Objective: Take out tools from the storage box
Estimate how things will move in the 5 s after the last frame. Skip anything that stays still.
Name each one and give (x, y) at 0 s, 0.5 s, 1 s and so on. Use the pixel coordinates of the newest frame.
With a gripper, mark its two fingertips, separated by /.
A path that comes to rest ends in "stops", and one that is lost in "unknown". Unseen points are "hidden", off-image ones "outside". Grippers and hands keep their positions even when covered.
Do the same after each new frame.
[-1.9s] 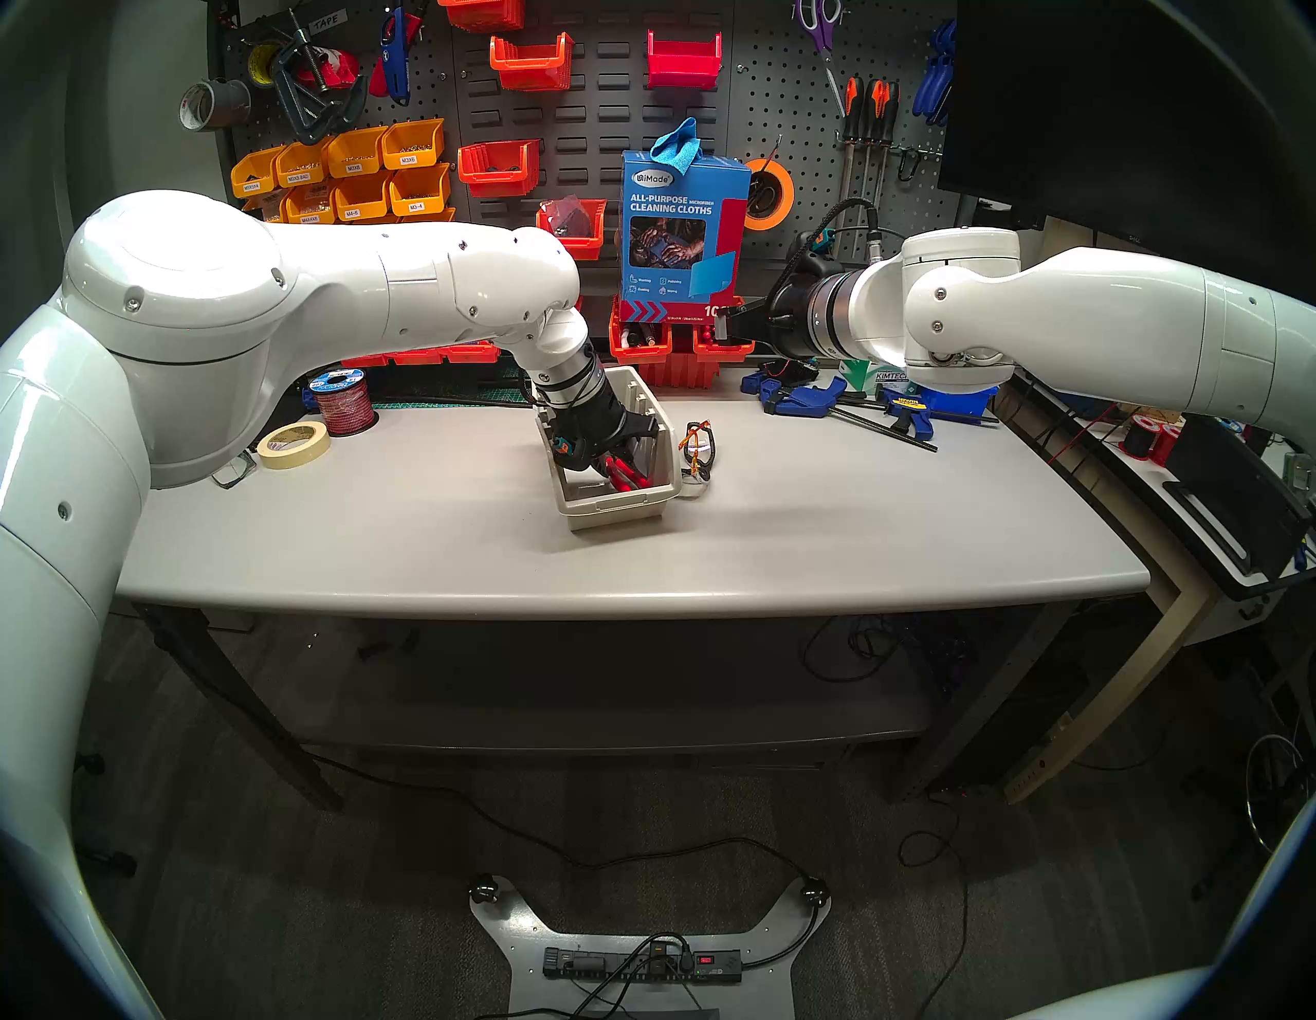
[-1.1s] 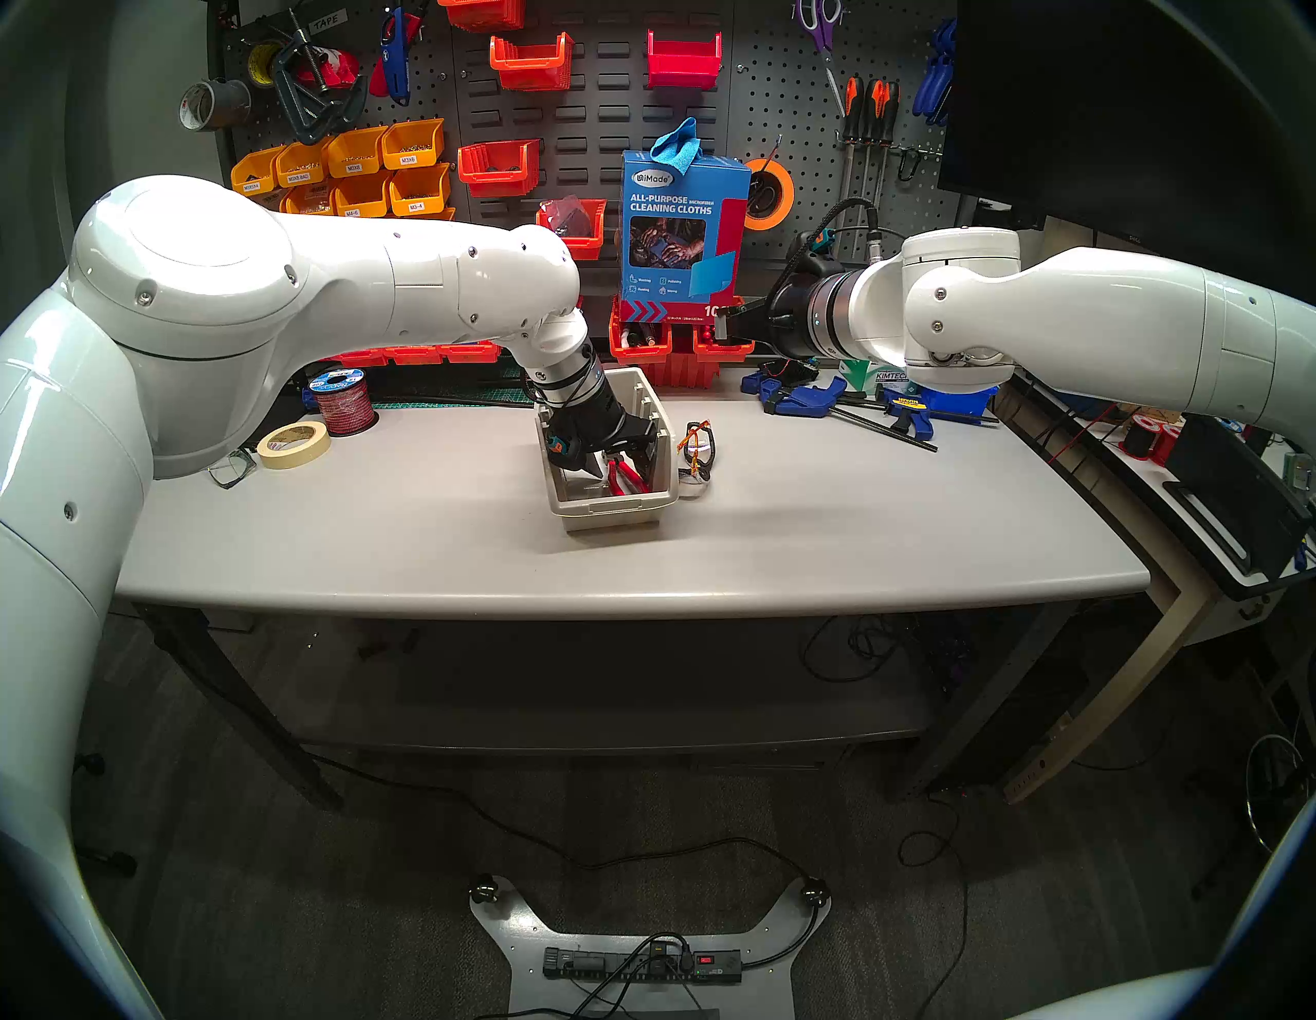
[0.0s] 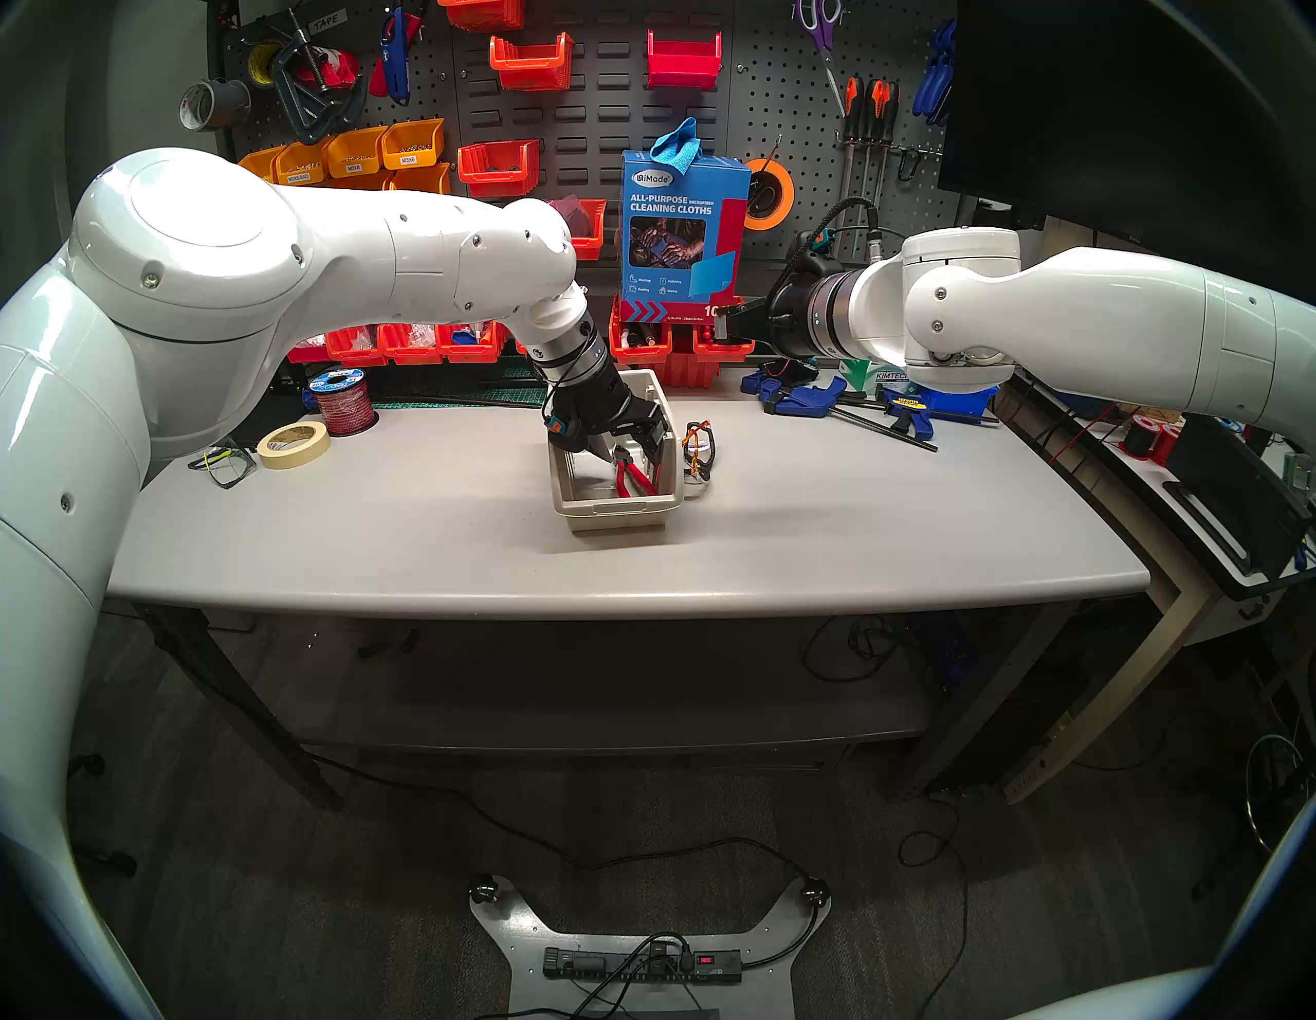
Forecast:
beige plastic storage box: (611, 450) (594, 452) (607, 459) (601, 463) (577, 461) (552, 459) (549, 459) (549, 459) (543, 456) stops
red-handled pliers: (629, 473) (615, 473) (631, 483) (628, 487) (605, 485) (580, 481) (574, 481) (574, 481) (569, 479) stops
robot's left gripper: (645, 442)/(600, 437) (628, 442)/(581, 436) (659, 448)/(613, 446) (640, 454)/(596, 449) (608, 464)/(565, 449) (580, 467)/(539, 445) (565, 460)/(549, 451) (575, 466)/(540, 446) (569, 465)/(536, 448) (557, 460)/(538, 450) (548, 456)/(547, 455)

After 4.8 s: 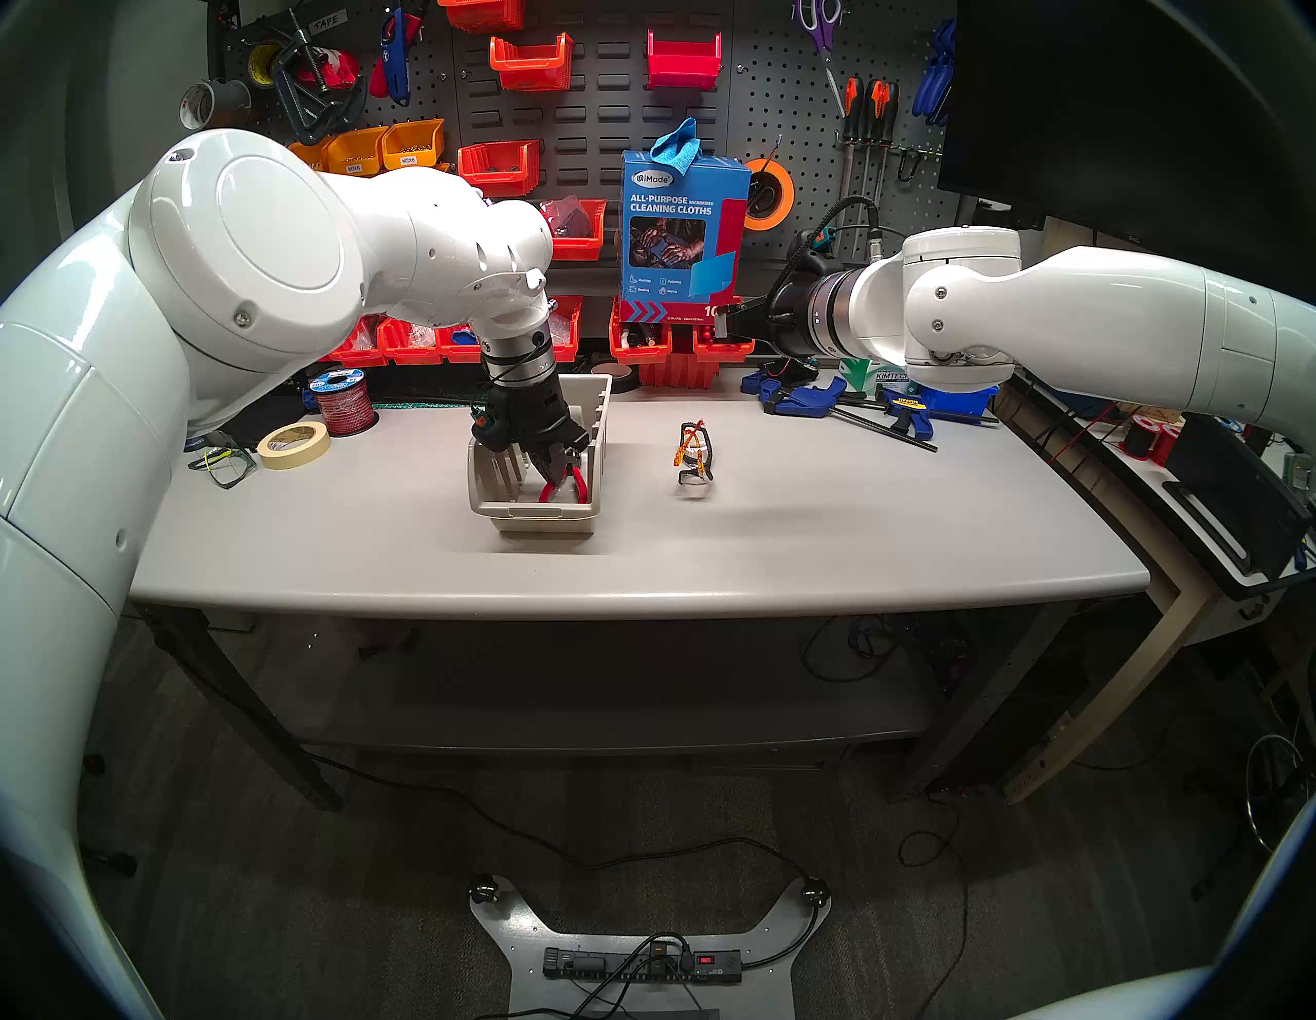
beige plastic storage box: (539, 455) (534, 457) (529, 459) (527, 459) (553, 455) (597, 445) (632, 440) (658, 441) (673, 446) stops
red-handled pliers: (563, 477) (560, 481) (557, 485) (557, 484) (581, 478) (622, 461) (646, 447) (659, 435) (674, 404) (679, 361) (654, 334)
orange and black safety glasses: (695, 457) (695, 457) (695, 457) (695, 457) (695, 457) (697, 458) (711, 459) (729, 460) stops
robot's left gripper: (549, 455)/(547, 455) (550, 459)/(543, 455) (558, 488)/(523, 473) (544, 484)/(537, 482) (567, 477)/(561, 475) (619, 459)/(616, 459) (632, 433)/(630, 432) (630, 409)/(628, 409) (641, 376)/(640, 376) (643, 338)/(642, 338) (615, 316)/(613, 317)

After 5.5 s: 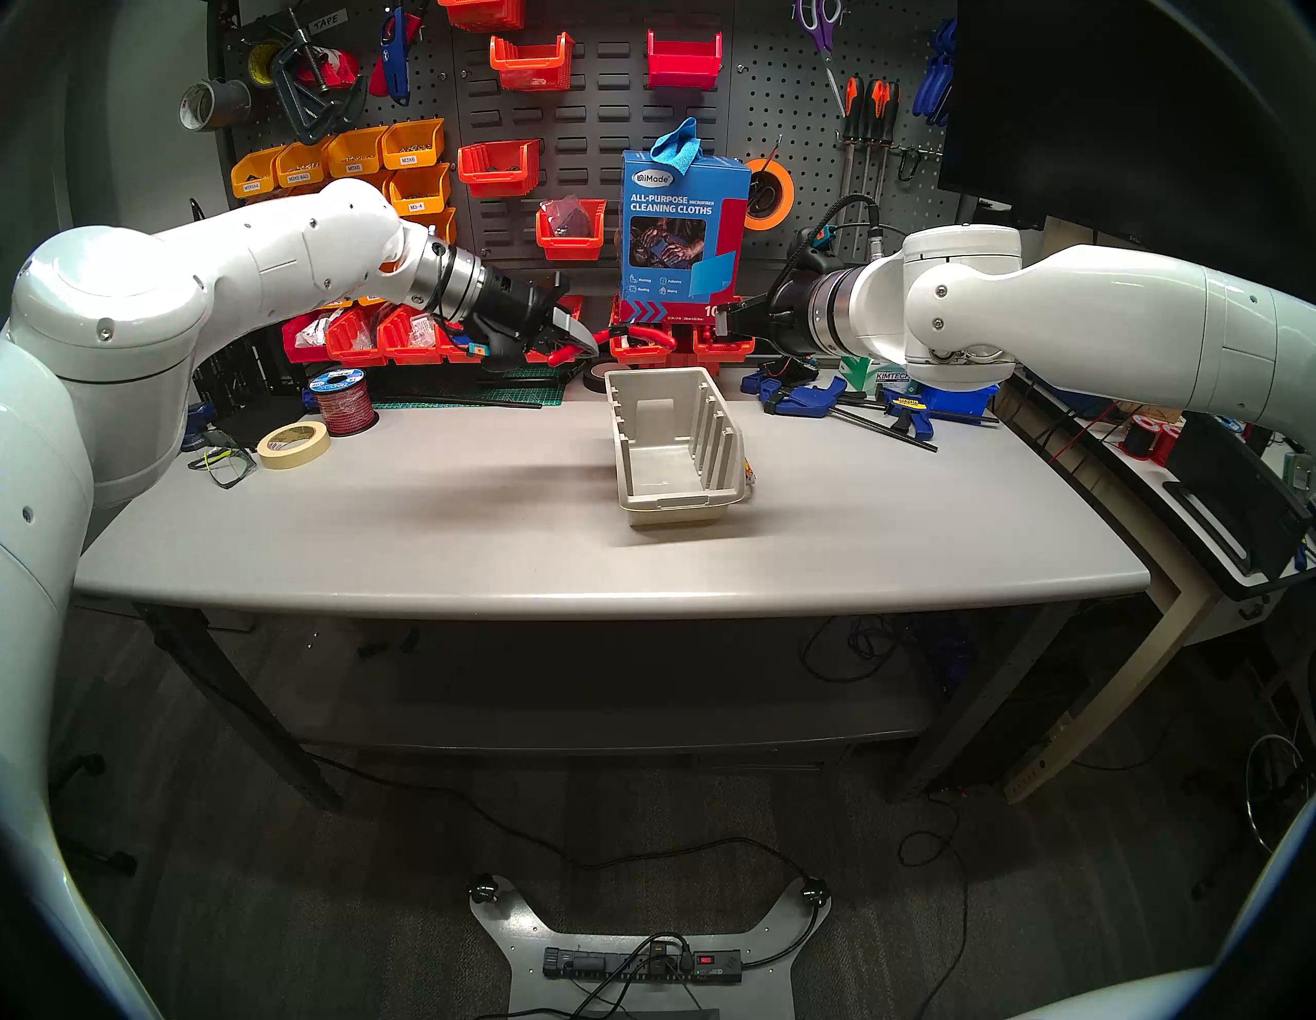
red-handled pliers: (611, 339) (576, 383) (541, 427) (506, 471) (514, 473) (521, 477) stops
robot's left gripper: (569, 335)/(567, 336) (504, 385)/(503, 386) (484, 458)/(483, 459) (473, 474)/(472, 475) (491, 458)/(490, 459) (487, 451)/(469, 466) (483, 445)/(461, 464) (497, 338)/(495, 371) (430, 289)/(441, 322) (407, 287)/(424, 319) (404, 284)/(421, 316)
robot's right gripper: (798, 317)/(739, 320) (798, 317)/(739, 320) (799, 316)/(739, 320) (800, 316)/(740, 319) (800, 315)/(740, 318) (801, 314)/(741, 317) (801, 314)/(741, 317) (801, 314)/(741, 317) (801, 314)/(741, 317) (798, 311)/(738, 316) (789, 353)/(731, 361)

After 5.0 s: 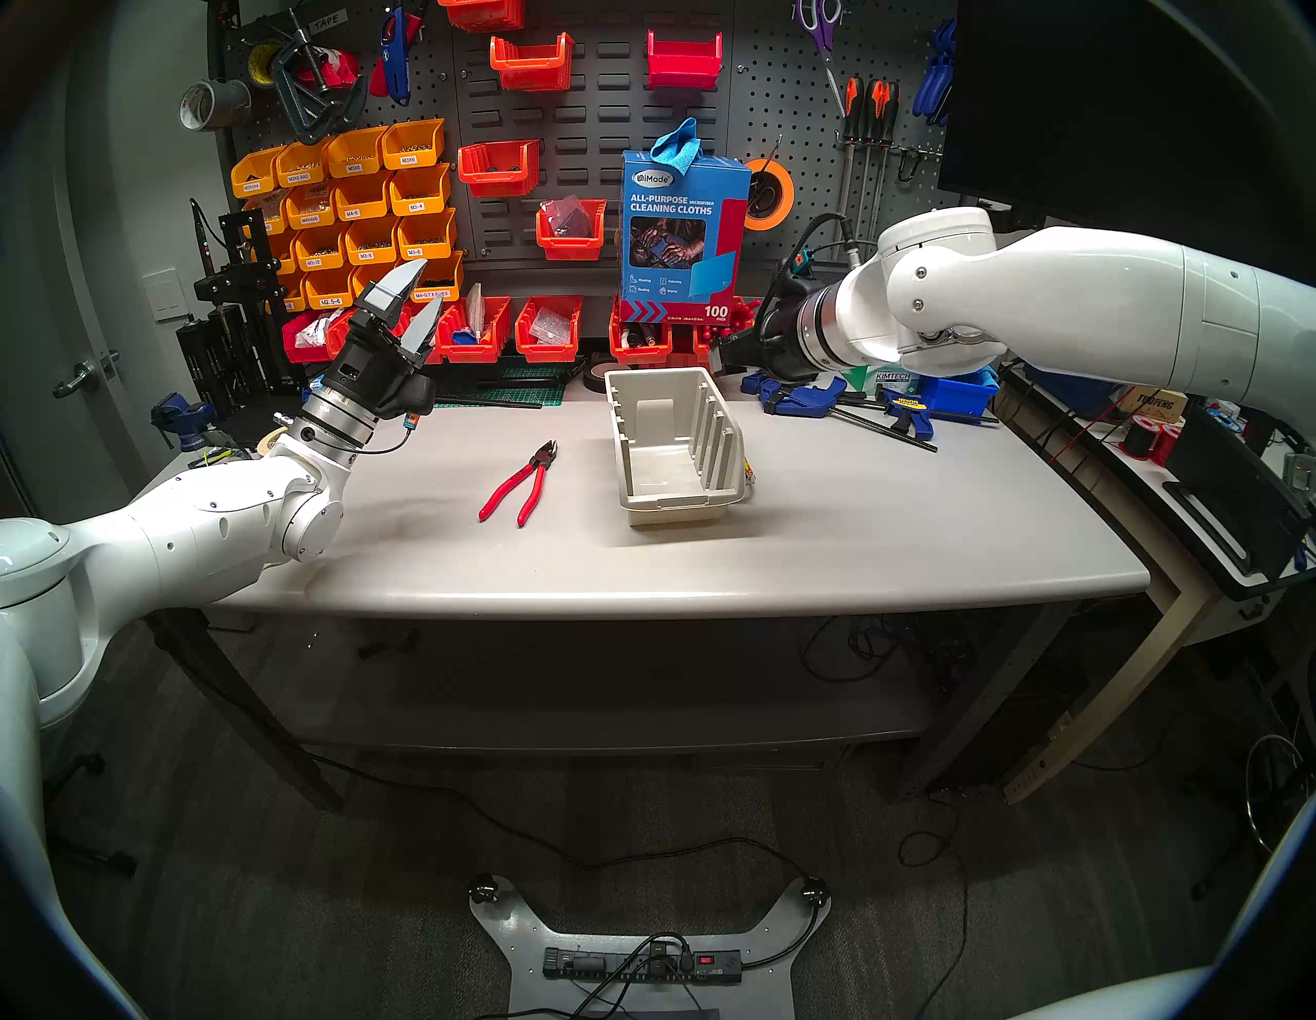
beige plastic storage box: (674, 446) (674, 446) (674, 446) (674, 445) (674, 431) (689, 399) (726, 362) (781, 356) (814, 350) (820, 310) (847, 345)
orange and black safety glasses: (734, 465) (734, 465) (734, 465) (741, 464) (750, 462) (749, 459) (757, 455) (771, 446) (783, 442) stops
robot's right gripper: (789, 353)/(731, 361) (782, 403)/(726, 410) (774, 413)/(719, 421) (738, 416)/(726, 418) (729, 410)/(723, 411) (746, 356)/(742, 357) (782, 335)/(779, 335) (840, 332)/(837, 332) (871, 325)/(868, 325) (880, 289)/(877, 289) (906, 325)/(903, 325)

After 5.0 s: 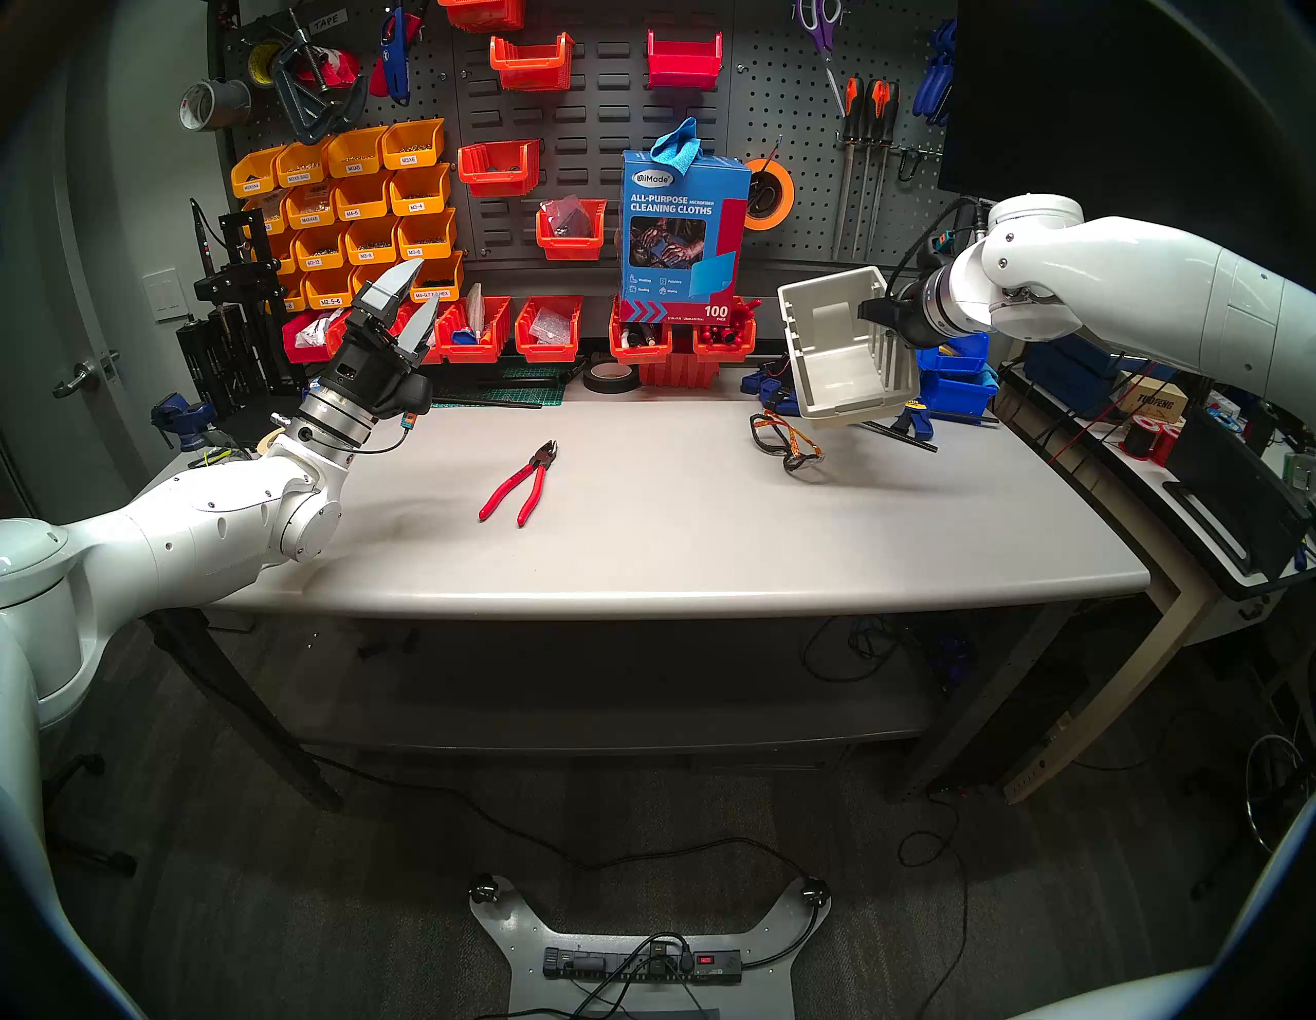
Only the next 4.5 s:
beige plastic storage box: (847, 345) (857, 366) (848, 373) (850, 385) (858, 402) (826, 414) (779, 418) (782, 417) (821, 414) (894, 426)
orange and black safety glasses: (786, 442) (787, 442) (787, 443) (788, 444) (789, 444) (764, 443) (714, 445) (690, 446) stops
robot's right gripper: (906, 325)/(903, 325) (919, 344)/(916, 344) (903, 350)/(900, 349) (920, 356)/(917, 356) (921, 374)/(918, 374) (880, 389)/(878, 389) (829, 396)/(826, 396) (804, 393)/(801, 393) (867, 388)/(864, 387) (951, 412)/(949, 411)

